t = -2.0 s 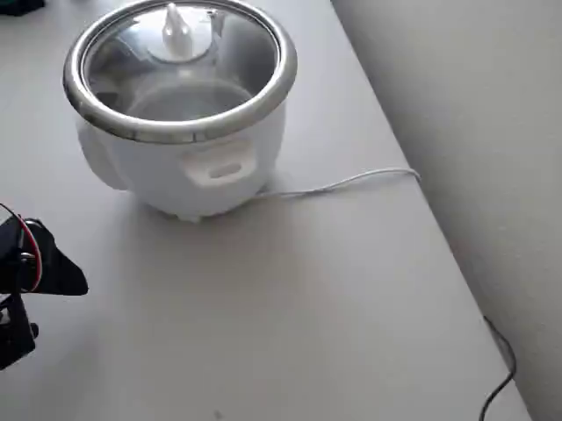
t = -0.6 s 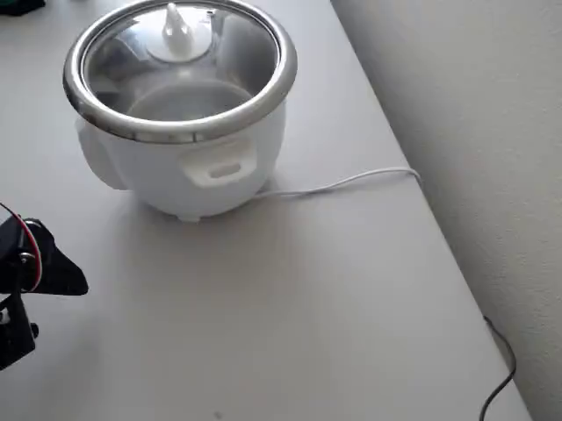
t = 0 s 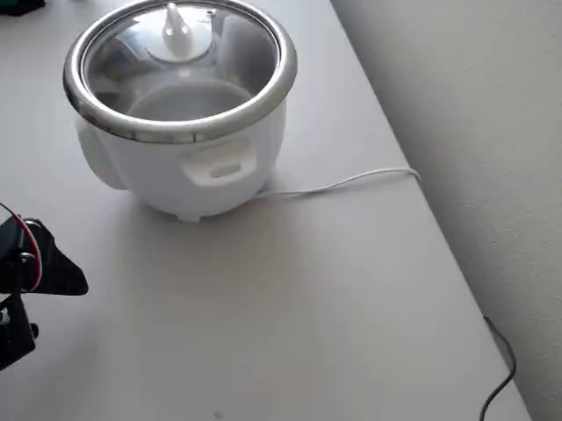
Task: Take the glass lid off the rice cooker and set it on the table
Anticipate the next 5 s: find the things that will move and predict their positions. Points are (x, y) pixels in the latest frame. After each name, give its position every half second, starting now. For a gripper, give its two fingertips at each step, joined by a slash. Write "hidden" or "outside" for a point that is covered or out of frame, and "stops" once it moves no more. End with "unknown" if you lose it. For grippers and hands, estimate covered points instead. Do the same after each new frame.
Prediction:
black robot gripper: (87, 285)/(85, 292) (87, 285)/(85, 292) (87, 285)/(85, 292) (87, 284)/(85, 291) (88, 278)/(86, 285) (87, 233)/(77, 250) (85, 160)/(62, 195) (112, 82)/(94, 113) (146, 2)/(139, 25) (164, 12)/(158, 32) (179, 21)/(175, 38)

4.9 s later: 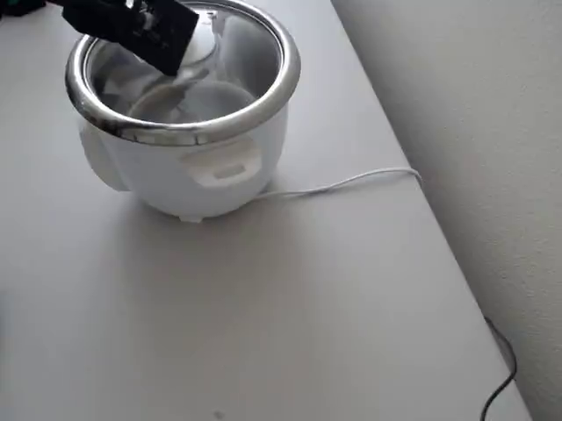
glass lid with white knob: (184, 62) (185, 61) (187, 60) (166, 87) (110, 159) (80, 239) (94, 315) (143, 325) (183, 335) (198, 339) (198, 339)
white rice cooker: (184, 107) (186, 108) (188, 109) (190, 110) (190, 110) (190, 110) (190, 110) (190, 110) (192, 110) stops
black robot gripper: (178, 21)/(174, 39) (183, 22)/(178, 36) (188, 22)/(183, 34) (169, 36)/(159, 45) (117, 69)/(92, 75) (92, 148)/(61, 149) (112, 269)/(86, 267) (146, 287)/(127, 292) (192, 272)/(166, 298) (184, 269)/(161, 298) (140, 274)/(126, 294)

